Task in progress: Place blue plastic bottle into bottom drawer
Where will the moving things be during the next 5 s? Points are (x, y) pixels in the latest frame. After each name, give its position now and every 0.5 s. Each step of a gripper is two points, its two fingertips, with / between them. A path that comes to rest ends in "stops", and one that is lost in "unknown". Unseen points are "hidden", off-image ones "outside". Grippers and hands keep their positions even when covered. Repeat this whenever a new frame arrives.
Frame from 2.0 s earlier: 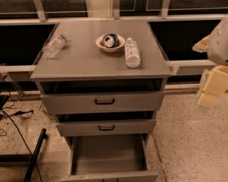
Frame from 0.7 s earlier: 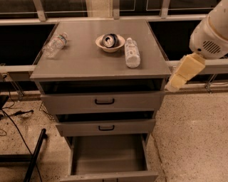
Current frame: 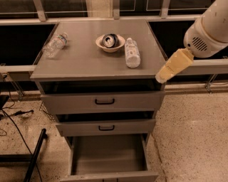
robot gripper with yellow fingers: (159, 80)/(195, 46) (154, 77)/(194, 46) (146, 71)/(190, 46) (139, 64)/(186, 45) (131, 59)/(182, 45) (126, 57)/(175, 47) (119, 55)/(165, 48) (112, 55)/(156, 48) (110, 58)/(152, 50) (111, 61)/(150, 52) (115, 62)/(147, 55)

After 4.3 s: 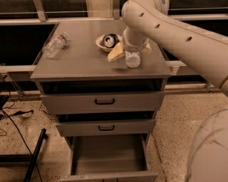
blue-labeled plastic bottle: (132, 53) (132, 53) (132, 53) (132, 53) (133, 53) (134, 51) (138, 43) (148, 32) (162, 27) (168, 33) (165, 30)
robot gripper with yellow fingers: (109, 60)/(150, 51) (114, 62)/(148, 54) (118, 63)/(146, 57) (122, 64)/(144, 59) (125, 64)/(143, 59) (127, 62)/(145, 57) (130, 54)/(150, 49) (141, 43)/(161, 37) (156, 40)/(172, 31) (165, 45)/(177, 33) (163, 42)/(175, 31)

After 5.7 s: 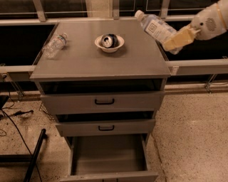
blue-labeled plastic bottle: (160, 33) (165, 35) (166, 36) (166, 45) (164, 68) (160, 88) (152, 106) (148, 110) (143, 118) (136, 126) (132, 132)
robot gripper with yellow fingers: (165, 48)/(175, 36) (172, 54)/(180, 39) (173, 56)/(180, 40) (174, 65)/(179, 47) (174, 86)/(175, 65) (172, 105)/(169, 81) (165, 120)/(159, 97) (162, 124)/(156, 101) (159, 130)/(151, 108) (150, 136)/(143, 116) (145, 140)/(138, 121)

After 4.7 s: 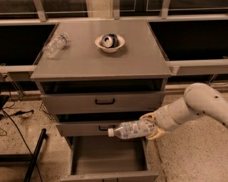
blue-labeled plastic bottle: (133, 129) (131, 133) (128, 138) (126, 139) (123, 140) (121, 144) (120, 148) (118, 151) (114, 156) (110, 160) (108, 160)
robot gripper with yellow fingers: (147, 138)/(140, 119) (144, 141)/(138, 123) (142, 144)/(135, 127) (139, 146)/(132, 129) (135, 148)/(130, 131) (132, 151)/(128, 135) (130, 155)/(126, 139) (128, 157)/(124, 142) (124, 163)/(120, 148) (120, 167)/(117, 152) (117, 167)/(114, 152)

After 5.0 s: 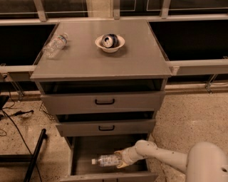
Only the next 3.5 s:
robot gripper with yellow fingers: (117, 167)/(114, 152) (116, 167)/(114, 153) (116, 168)/(113, 154) (116, 168)/(114, 154) (116, 168)/(114, 155) (118, 170)/(114, 152) (119, 172)/(114, 150) (120, 173)/(114, 148)

